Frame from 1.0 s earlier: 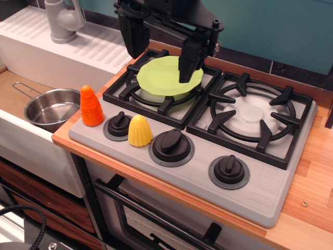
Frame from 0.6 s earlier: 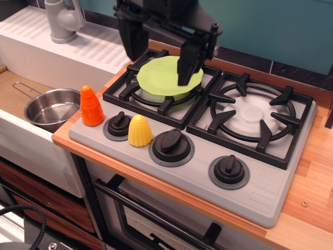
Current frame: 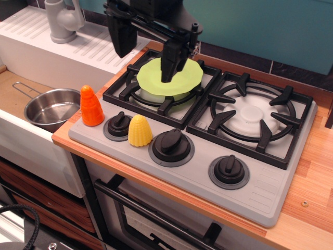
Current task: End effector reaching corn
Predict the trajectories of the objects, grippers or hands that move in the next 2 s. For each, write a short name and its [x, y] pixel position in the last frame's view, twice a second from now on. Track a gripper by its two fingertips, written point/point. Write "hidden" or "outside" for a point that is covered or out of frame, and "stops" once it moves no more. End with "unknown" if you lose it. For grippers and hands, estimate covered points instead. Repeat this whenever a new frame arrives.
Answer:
black robot gripper: [122, 57]/[166, 82] [124, 62]/[163, 86] [116, 71]/[151, 94] [120, 86]/[155, 108] [124, 100]/[158, 122]

